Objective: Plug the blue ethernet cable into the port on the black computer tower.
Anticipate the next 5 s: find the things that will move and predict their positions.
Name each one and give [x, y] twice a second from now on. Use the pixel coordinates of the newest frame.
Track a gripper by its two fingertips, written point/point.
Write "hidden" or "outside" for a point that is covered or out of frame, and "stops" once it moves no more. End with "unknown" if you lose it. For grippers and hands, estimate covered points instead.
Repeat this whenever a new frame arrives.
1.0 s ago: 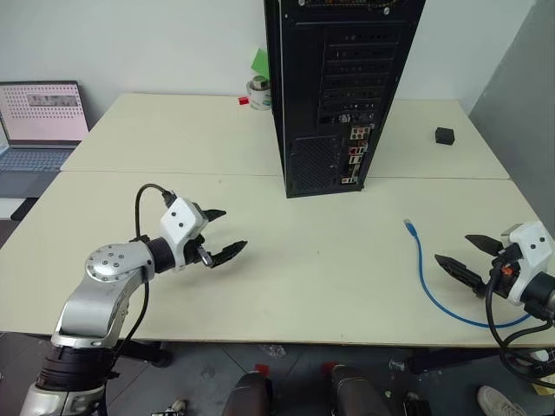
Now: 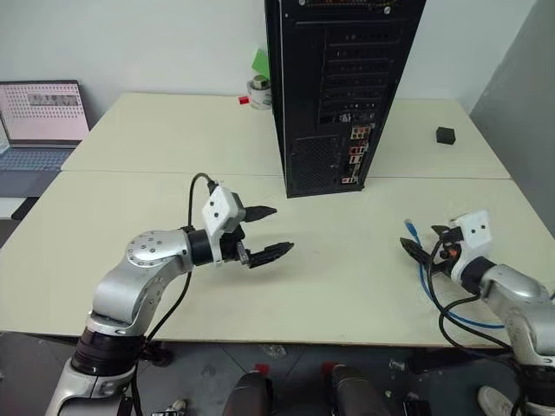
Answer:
blue ethernet cable: [464, 319] [464, 319] [454, 318] [420, 312] [413, 313] [411, 312] [409, 315] [399, 306] [397, 298] stops
left gripper: [277, 211]/[295, 244] [285, 218]/[301, 253] [285, 223]/[297, 257] [293, 231]/[298, 269] [298, 239]/[300, 272] [302, 254]/[302, 265] [301, 257]/[300, 267] [303, 246]/[300, 255] [302, 234]/[298, 245] stops
right gripper: [400, 238]/[431, 227] [400, 237]/[421, 229] [390, 240]/[395, 235] [325, 254]/[326, 247] [314, 263]/[315, 255] [313, 264]/[314, 253] [318, 270]/[319, 244] [315, 260]/[321, 235] [305, 250]/[314, 233] [300, 242]/[308, 233] [302, 244]/[309, 237]

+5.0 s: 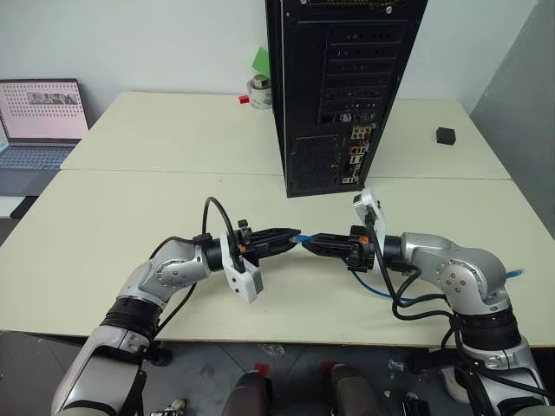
blue ethernet cable: [397, 297] [402, 293] [415, 270] [416, 269] [415, 267] [414, 267] [412, 265] [410, 265] [405, 262] stops
left gripper: [301, 231]/[297, 242] [289, 204]/[296, 234] [288, 184]/[307, 204] [288, 171]/[311, 192] [289, 171]/[311, 192] [289, 172]/[310, 192] [287, 171]/[310, 192] [286, 172]/[309, 192] [285, 173]/[308, 192] [283, 173]/[308, 192] [277, 172]/[300, 191]
right gripper: [302, 244]/[309, 237] [314, 222]/[320, 216] [348, 166]/[354, 161] [352, 161]/[359, 158] [352, 159]/[359, 156] [352, 160]/[359, 158] [349, 159]/[356, 156] [349, 158]/[356, 155] [346, 156]/[353, 154] [343, 153]/[350, 152] [343, 160]/[361, 155]

